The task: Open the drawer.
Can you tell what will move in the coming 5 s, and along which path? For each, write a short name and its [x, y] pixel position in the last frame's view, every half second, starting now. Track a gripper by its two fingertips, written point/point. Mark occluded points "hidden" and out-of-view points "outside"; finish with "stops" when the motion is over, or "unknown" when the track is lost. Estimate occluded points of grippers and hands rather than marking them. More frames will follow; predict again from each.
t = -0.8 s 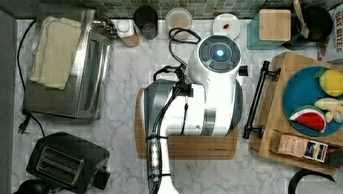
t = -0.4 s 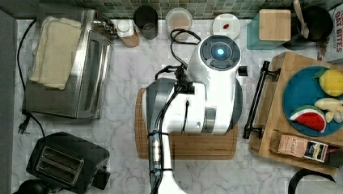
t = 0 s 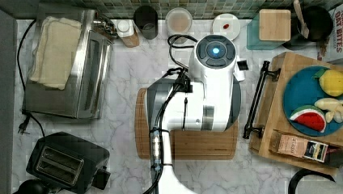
gripper: [213, 98]/[190, 84] [227, 81]/[202, 72] [237, 86]/[213, 79] [253, 88]/[228, 83] [270, 97]/[246, 89] [276, 98]/[252, 89] [266, 98]/[242, 90] [264, 97]/[241, 90] [267, 94]/[243, 87] [264, 97]/[241, 90] [260, 104]/[239, 96]

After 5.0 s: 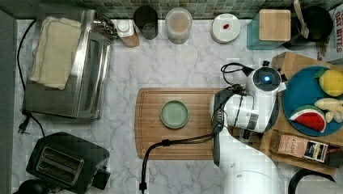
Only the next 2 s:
wooden drawer with black handle: [294, 111] [292, 110] [282, 108] [272, 105] [266, 104]
gripper: [260, 104]/[239, 96] [257, 110]/[237, 101] [252, 108]/[233, 98] [238, 105]/[220, 95] [219, 99]/[199, 91]

